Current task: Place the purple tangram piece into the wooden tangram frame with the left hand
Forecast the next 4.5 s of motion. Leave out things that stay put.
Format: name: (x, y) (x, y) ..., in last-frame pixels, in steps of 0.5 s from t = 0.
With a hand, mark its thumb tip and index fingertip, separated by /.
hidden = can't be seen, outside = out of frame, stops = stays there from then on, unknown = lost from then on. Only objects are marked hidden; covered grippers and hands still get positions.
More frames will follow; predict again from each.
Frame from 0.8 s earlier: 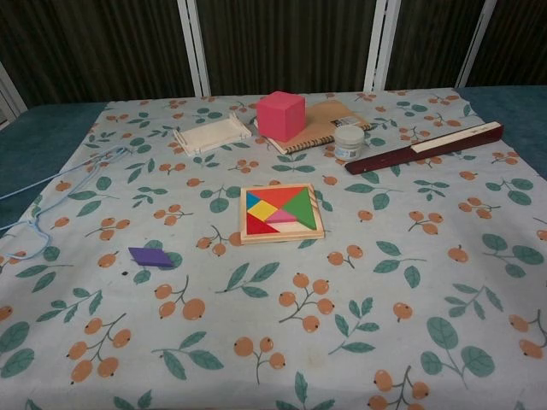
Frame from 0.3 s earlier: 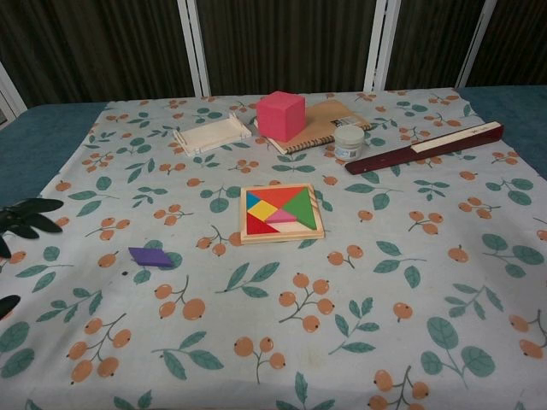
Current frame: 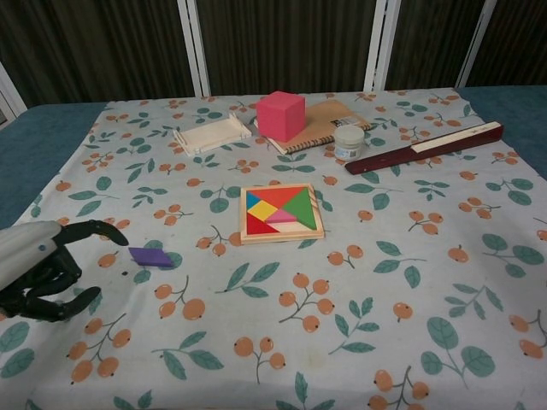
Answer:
purple parallelogram tangram piece: (150, 257) (150, 257) (150, 257) (162, 248) (214, 224) (272, 210) (291, 217) (295, 220) (291, 225) (291, 225)
left robot hand: (98, 290)/(127, 243) (130, 275)/(149, 239) (142, 268)/(155, 244) (154, 258)/(163, 239) (208, 234)/(213, 215) (267, 219)/(269, 201) (285, 225)/(287, 208) (290, 228)/(291, 212) (289, 228)/(291, 200) (303, 221)/(310, 187)

